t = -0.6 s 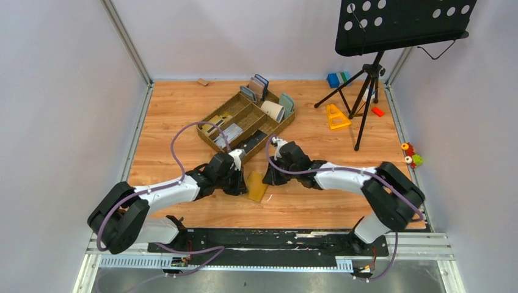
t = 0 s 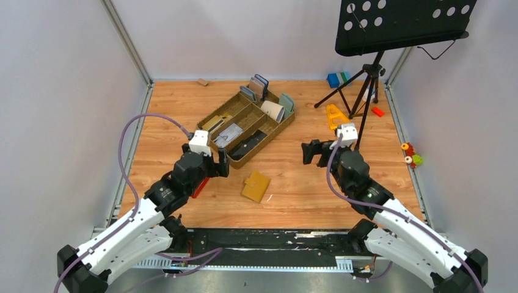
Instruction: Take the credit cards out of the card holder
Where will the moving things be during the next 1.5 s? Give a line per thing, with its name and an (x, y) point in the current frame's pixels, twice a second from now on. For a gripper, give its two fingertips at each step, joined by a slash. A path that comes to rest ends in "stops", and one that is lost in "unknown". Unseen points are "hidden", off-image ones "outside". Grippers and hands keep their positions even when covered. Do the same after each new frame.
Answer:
robot's left gripper: (207, 155)/(229, 158) (176, 149)/(199, 149) (167, 153)/(188, 151) (175, 145)/(197, 145)
robot's right gripper: (304, 144)/(329, 141) (344, 142)/(371, 146) (343, 151)/(367, 153) (341, 144)/(365, 146)

